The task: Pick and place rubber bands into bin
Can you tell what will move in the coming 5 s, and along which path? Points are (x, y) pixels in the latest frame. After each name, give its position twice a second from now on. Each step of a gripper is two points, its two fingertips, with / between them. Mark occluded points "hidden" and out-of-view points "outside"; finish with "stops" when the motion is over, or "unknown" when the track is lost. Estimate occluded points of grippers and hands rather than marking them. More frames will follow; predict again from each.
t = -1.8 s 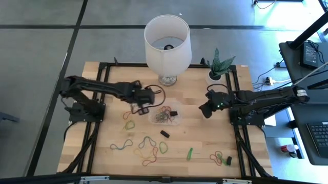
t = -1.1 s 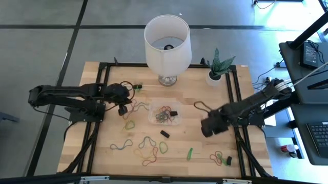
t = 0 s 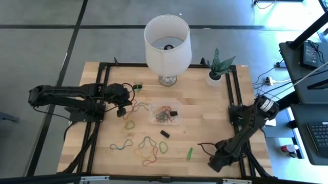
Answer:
robot's left gripper: (132, 104)/(132, 104) (132, 104)/(132, 104) (133, 105)/(133, 105) (135, 104)/(135, 104) (135, 104)/(135, 104) (135, 102)/(135, 103) (135, 102)/(135, 103) (135, 102)/(135, 103) (136, 102)/(136, 102) (138, 95)/(139, 96) (137, 86)/(140, 88)
robot's right gripper: (227, 165)/(234, 162) (230, 165)/(231, 165) (223, 154)/(223, 154) (193, 126)/(193, 126) (170, 102)/(170, 102) (164, 105)/(164, 105) (165, 113)/(165, 112) (165, 118)/(166, 116) (166, 115)/(168, 113) (190, 107)/(190, 107) (202, 100)/(202, 100)

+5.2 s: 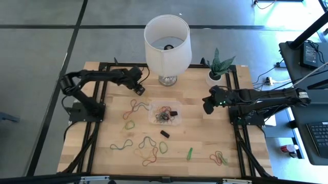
robot's left gripper: (136, 87)/(139, 89) (138, 86)/(139, 87) (139, 82)/(139, 82) (136, 84)/(136, 84) (131, 90)/(132, 90) (131, 89)/(133, 90) (134, 93)/(135, 94) (131, 96)/(133, 97) (129, 95)/(131, 96) (131, 96)/(133, 97) (131, 98)/(131, 98)
robot's right gripper: (202, 100)/(202, 100) (202, 100)/(202, 100) (202, 100)/(202, 100) (199, 99)/(200, 98) (197, 100)/(197, 100) (196, 102)/(196, 101) (196, 103)/(196, 103) stops

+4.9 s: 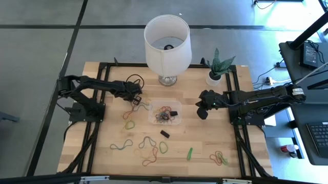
robot's left gripper: (130, 97)/(131, 98) (139, 93)/(139, 93) (145, 89)/(145, 89) (157, 104)/(157, 104) (162, 110)/(162, 111) (161, 110)/(162, 114) (160, 105)/(160, 107) (147, 110)/(147, 110) (130, 121)/(130, 121) (122, 135)/(122, 135) (123, 144)/(124, 147)
robot's right gripper: (195, 105)/(196, 105) (195, 105)/(196, 105) (195, 105)/(196, 105) (195, 105)/(195, 104) (194, 105)/(195, 104) (194, 105)/(195, 104) (194, 104)/(195, 104) (193, 107)/(193, 107) (196, 113)/(196, 113) (196, 123)/(196, 123) (202, 123)/(202, 123)

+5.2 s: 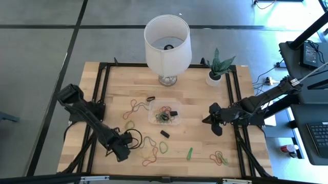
robot's left gripper: (122, 145)/(124, 149) (125, 149)/(125, 149) (149, 127)/(149, 127) (167, 108)/(167, 108) (167, 111)/(167, 113) (165, 110)/(165, 111) (149, 109)/(150, 109) (135, 112)/(135, 112) stops
robot's right gripper: (202, 122)/(202, 122) (203, 122)/(203, 122) (202, 122)/(202, 122) (202, 122)/(202, 122) (201, 120)/(202, 120) (201, 121)/(201, 121) (204, 129)/(204, 129) (216, 147)/(217, 147) (220, 160)/(224, 157) (219, 162)/(222, 159) (220, 161)/(220, 161)

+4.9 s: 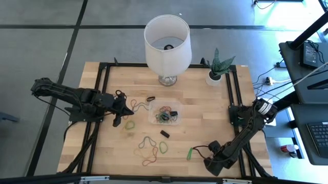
robot's left gripper: (134, 114)/(134, 114) (134, 114)/(134, 114) (134, 114)/(134, 114) (134, 114)/(134, 114) (135, 111)/(135, 111) (135, 109)/(135, 109) (135, 107)/(135, 107) (138, 106)/(138, 107) (130, 107)/(132, 110) (130, 109)/(132, 113) (126, 105)/(126, 105)
robot's right gripper: (220, 161)/(220, 161) (220, 156)/(220, 156) (192, 122)/(192, 122) (159, 101)/(159, 101) (167, 113)/(167, 112) (166, 117)/(166, 111) (171, 111)/(170, 105) (189, 104)/(189, 99) (198, 107)/(199, 104) (196, 105)/(197, 102) (196, 105)/(197, 102)

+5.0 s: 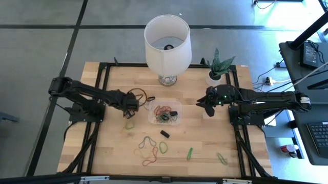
robot's left gripper: (126, 105)/(126, 105) (138, 95)/(138, 95) (169, 107)/(169, 107) (162, 114)/(162, 115) (164, 110)/(164, 114) (157, 101)/(157, 106) (128, 109)/(132, 111) (117, 114)/(121, 115) (119, 116)/(120, 116) (124, 109)/(124, 109) (139, 94)/(139, 94)

